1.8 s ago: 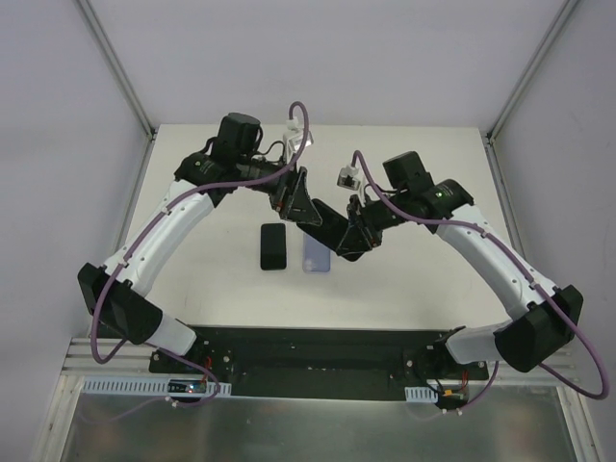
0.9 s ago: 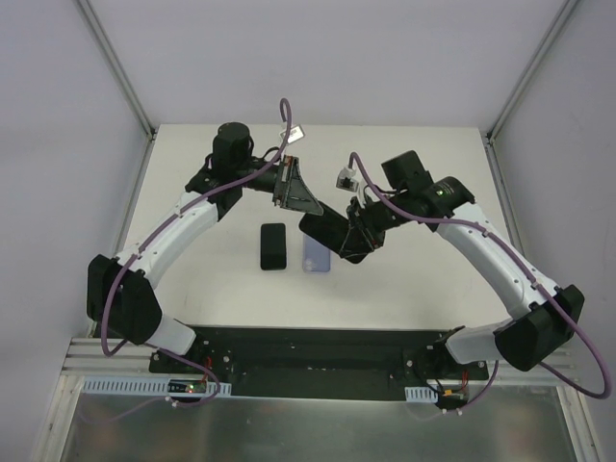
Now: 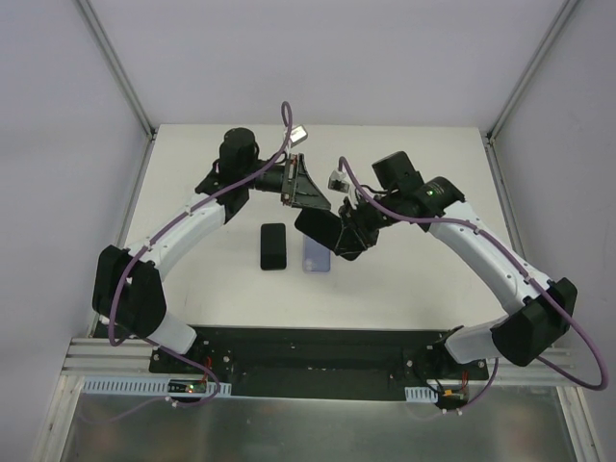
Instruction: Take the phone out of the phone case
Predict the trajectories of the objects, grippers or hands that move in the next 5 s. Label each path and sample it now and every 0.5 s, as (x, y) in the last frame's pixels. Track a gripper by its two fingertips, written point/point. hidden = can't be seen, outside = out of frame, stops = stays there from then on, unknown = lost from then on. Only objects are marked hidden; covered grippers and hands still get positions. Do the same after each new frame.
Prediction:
black phone in dark case: (328, 231) (330, 235) (330, 232) (329, 223) (334, 216) (337, 216) stops
left gripper: (331, 208)/(328, 204) (331, 210)/(330, 206) (328, 218)/(328, 209) (320, 218)/(322, 205) (306, 232)/(305, 214) (305, 238)/(303, 219) (311, 235)/(309, 221) (313, 235)/(311, 225) (316, 237)/(313, 229) (314, 241)/(312, 228) (309, 246)/(309, 224)
right gripper: (335, 253)/(339, 244) (338, 257)/(341, 248) (340, 256)/(342, 247) (338, 247)/(341, 239) (341, 241)/(344, 233) (342, 242)/(345, 233) stops

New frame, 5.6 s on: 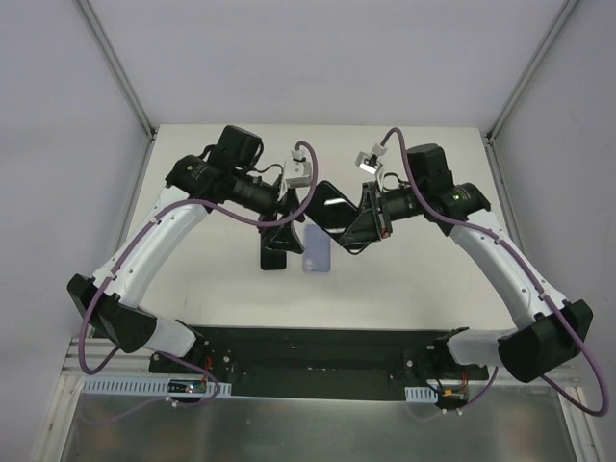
black phone in dark case: (338, 218) (337, 221) (336, 223) (338, 224) (339, 227) (340, 230) (339, 230) (336, 227) (336, 227) (337, 230) (338, 234)
left gripper: (303, 252)/(305, 219) (307, 242)/(307, 225) (311, 235)/(309, 228) (313, 234)/(311, 227) (314, 239)/(312, 230) (310, 239)/(312, 229) (308, 239)/(309, 229) (305, 240)/(305, 231) (305, 240)/(304, 232) (306, 241)/(305, 232) (307, 247)/(308, 235)
right gripper: (340, 243)/(344, 235) (339, 246)/(343, 237) (339, 248)/(343, 239) (341, 250)/(344, 241) (342, 253)/(345, 244) (345, 254)/(348, 246) (344, 254)/(347, 245) (340, 251)/(344, 243) (340, 251)/(343, 243) (342, 254)/(345, 245) (343, 260)/(346, 251)

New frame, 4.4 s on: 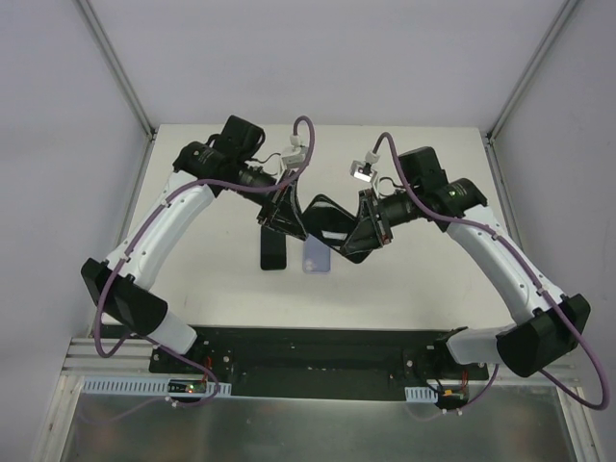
black phone in dark case: (337, 229) (338, 235) (339, 232) (335, 234) (332, 235) (329, 235) (329, 232) (323, 215) (321, 200) (323, 209) (323, 228)
left gripper: (306, 240)/(305, 232) (307, 247)/(308, 236) (305, 242)/(308, 230) (313, 234)/(314, 225) (321, 227)/(321, 219) (327, 233)/(324, 222) (325, 237)/(323, 227) (319, 220)/(317, 212) (318, 206)/(316, 200) (318, 215)/(315, 202) (312, 234)/(308, 209)
right gripper: (342, 253)/(345, 244) (343, 261)/(346, 251) (344, 257)/(346, 248) (340, 257)/(344, 248) (337, 256)/(341, 248) (335, 255)/(339, 246) (335, 247)/(339, 238) (341, 228)/(344, 221) (341, 213)/(345, 208) (339, 219)/(343, 213) (341, 236)/(344, 229)

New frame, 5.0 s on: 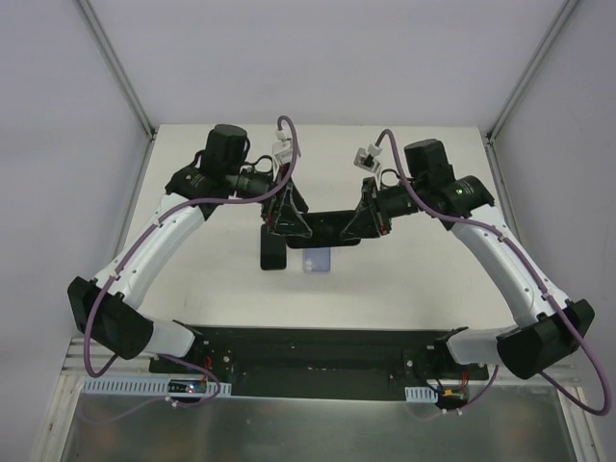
left gripper: (312, 236)/(308, 210) (313, 256)/(314, 232) (310, 257)/(311, 241) (312, 253)/(311, 241) (311, 251)/(309, 241) (312, 253)/(310, 241) (311, 250)/(309, 239) (310, 245)/(308, 235) (308, 242)/(307, 233) (307, 244)/(305, 234) (305, 247)/(303, 237)
right gripper: (341, 237)/(344, 230) (341, 244)/(344, 237) (344, 242)/(347, 234) (345, 238)/(348, 231) (344, 225)/(347, 219) (344, 220)/(345, 214) (343, 214)/(344, 209) (341, 208)/(342, 204) stops

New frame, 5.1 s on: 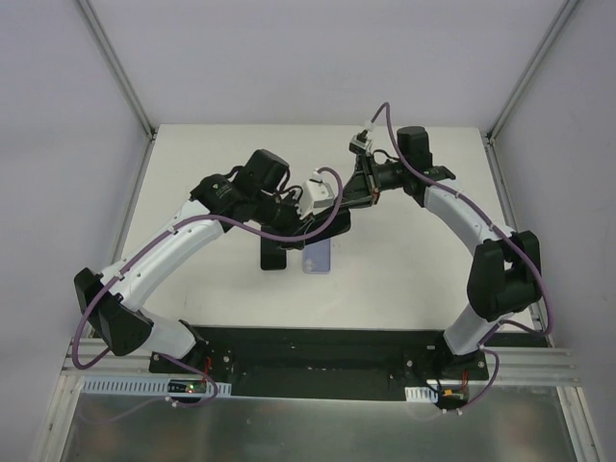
black phone in dark case: (316, 228) (318, 225) (317, 216) (315, 208) (317, 210) (316, 212) (316, 213) (319, 215) (321, 224) (324, 233) (326, 231)
left gripper: (304, 248)/(302, 238) (306, 246)/(304, 235) (304, 239)/(302, 229) (301, 235)/(298, 224) (302, 238)/(299, 228) (302, 240)/(299, 229) (302, 241)/(299, 231) (306, 243)/(303, 232) (310, 250)/(307, 239) (314, 258)/(311, 246) (317, 256)/(314, 244)
right gripper: (337, 208)/(339, 202) (338, 204)/(340, 199) (346, 213)/(347, 204) (349, 233)/(351, 218) (342, 243)/(344, 227) (342, 239)/(343, 228) (341, 235)/(342, 228) (345, 240)/(345, 234) (349, 254)/(349, 246) (353, 265)/(351, 256) (351, 262)/(350, 253)

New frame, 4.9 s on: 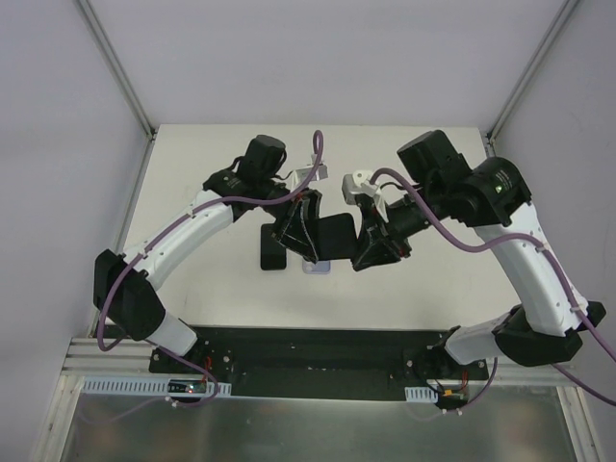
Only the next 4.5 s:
black phone in dark case: (325, 238) (326, 219) (322, 215) (320, 213) (321, 212) (323, 204) (323, 209) (323, 215) (323, 222) (325, 230)
left gripper: (317, 262)/(314, 250) (318, 243)/(314, 233) (315, 239)/(311, 229) (313, 237)/(309, 227) (314, 236)/(310, 226) (316, 228)/(313, 219) (318, 233)/(315, 223) (321, 237)/(318, 227) (325, 243)/(321, 233) (328, 252)/(324, 241)
right gripper: (355, 270)/(352, 261) (344, 245)/(345, 236) (344, 234)/(347, 224) (344, 228)/(347, 218) (344, 224)/(345, 219) (345, 221)/(346, 216) (346, 231)/(346, 225) (347, 241)/(346, 234) (349, 253)/(348, 244) (352, 262)/(350, 254)

